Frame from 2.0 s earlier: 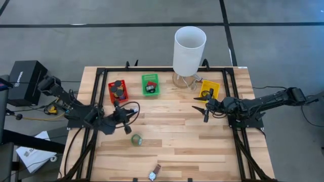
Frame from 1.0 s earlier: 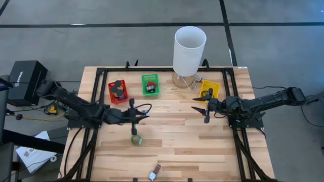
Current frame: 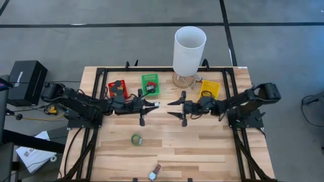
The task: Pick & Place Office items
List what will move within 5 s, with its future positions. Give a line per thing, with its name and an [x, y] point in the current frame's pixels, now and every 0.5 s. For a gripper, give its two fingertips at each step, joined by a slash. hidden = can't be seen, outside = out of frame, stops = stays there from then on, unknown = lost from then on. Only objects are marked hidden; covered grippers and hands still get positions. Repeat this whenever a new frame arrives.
small white and silver item: [156, 104] [156, 104] [156, 104] [156, 104] [157, 104] [161, 103] [171, 96] hidden hidden hidden hidden
robot's right gripper: [168, 112]/[168, 105] [156, 113]/[157, 106] [156, 112]/[156, 106] [156, 109]/[156, 108] [156, 108]/[156, 108] [160, 104]/[160, 104] [169, 98]/[169, 98] [185, 93]/[185, 93] [202, 87]/[202, 87] [207, 85]/[208, 85] [209, 87]/[210, 86]

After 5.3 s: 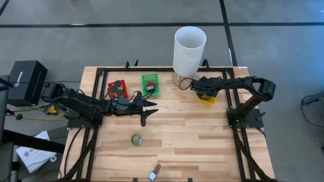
yellow basket: [208, 93] [208, 93] [207, 94] [204, 100] [200, 109] [198, 113] stops
coiled black cable: [205, 97] hidden hidden hidden hidden hidden [195, 115] stops
robot's left gripper: [157, 105]/[158, 109] [157, 105]/[158, 109] [157, 104]/[158, 109] [157, 105]/[158, 109] [157, 105]/[158, 109] [157, 105]/[158, 109] [158, 108]/[158, 113] [156, 123]/[155, 128] [148, 138]/[146, 143] [144, 141]/[142, 146] [136, 139]/[136, 144]
robot's right gripper: [209, 87]/[212, 86] [207, 92]/[209, 90] [204, 99]/[206, 97] [201, 107]/[203, 105] [193, 117]/[194, 115] [190, 120]/[191, 117] [178, 112]/[177, 109] [166, 109]/[166, 106] stops

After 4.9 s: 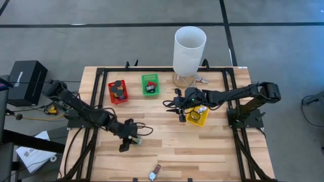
green tape roll: [137, 140] [137, 140] [137, 140] [136, 137] [141, 124] [146, 106] [151, 104] stops
robot's left gripper: [138, 138]/[137, 143] [135, 142]/[134, 147] [136, 145]/[135, 148] [139, 142]/[139, 142] [143, 129]/[143, 129] [148, 108]/[148, 108] [153, 105]/[153, 105] stops
robot's right gripper: [166, 111]/[166, 107] [166, 111]/[166, 107] [166, 111]/[166, 107] [166, 111]/[166, 107] [166, 110]/[166, 107] [163, 107]/[162, 104] [161, 109]/[161, 106] [161, 110]/[160, 106] [160, 109]/[160, 105] [151, 110]/[151, 106] [148, 109]/[148, 105]

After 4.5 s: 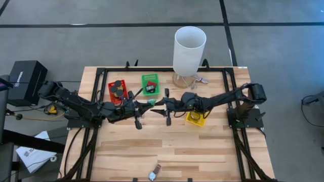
green tape roll: [152, 103] [152, 103] [154, 103] [157, 102] [173, 103] hidden hidden hidden hidden hidden hidden
robot's left gripper: [153, 104]/[153, 105] [153, 105]/[153, 105] [153, 105]/[153, 105] [152, 104]/[154, 107] [152, 102]/[154, 109] stops
robot's right gripper: [151, 110]/[151, 106] [148, 109]/[148, 105] [148, 108]/[148, 107] [153, 105]/[153, 105] [168, 103]/[168, 103] [182, 106]/[182, 106] [194, 106]/[194, 106] [193, 108]/[193, 107] [193, 112]/[193, 112] [195, 117]/[196, 115] [191, 116]/[192, 113]

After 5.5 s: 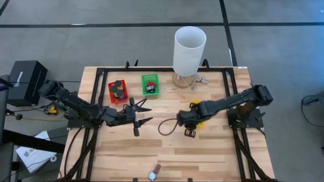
wristwatch with brown strap: [154, 173] [154, 173] [154, 173] [154, 173] [154, 173] [154, 173] [154, 173] [154, 173] [155, 173] [156, 171] [163, 159]
robot's left gripper: [152, 110]/[153, 117] [150, 127]/[149, 134] [146, 138]/[144, 145] stops
robot's right gripper: [188, 123]/[188, 120] [174, 138]/[173, 135] [166, 156]/[165, 153] [161, 169]/[157, 164] [159, 169]/[152, 163] [158, 172]/[151, 166] [159, 176]/[153, 169] [157, 174]/[152, 166] [159, 169]/[157, 166] [160, 169]/[158, 166] [165, 158]/[163, 154]

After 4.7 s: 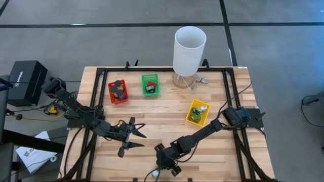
wristwatch with brown strap: [157, 170] [165, 153] [173, 138] hidden hidden hidden hidden hidden hidden hidden hidden
robot's right gripper: [162, 167]/[160, 164] [167, 153]/[165, 150] [174, 140]/[173, 136] [187, 122]/[187, 118] [195, 116]/[195, 112] [197, 116]/[198, 112] [201, 115]/[202, 112] [200, 115]/[200, 112] [198, 110]/[199, 107] [198, 111]/[200, 108] [197, 112]/[200, 105]

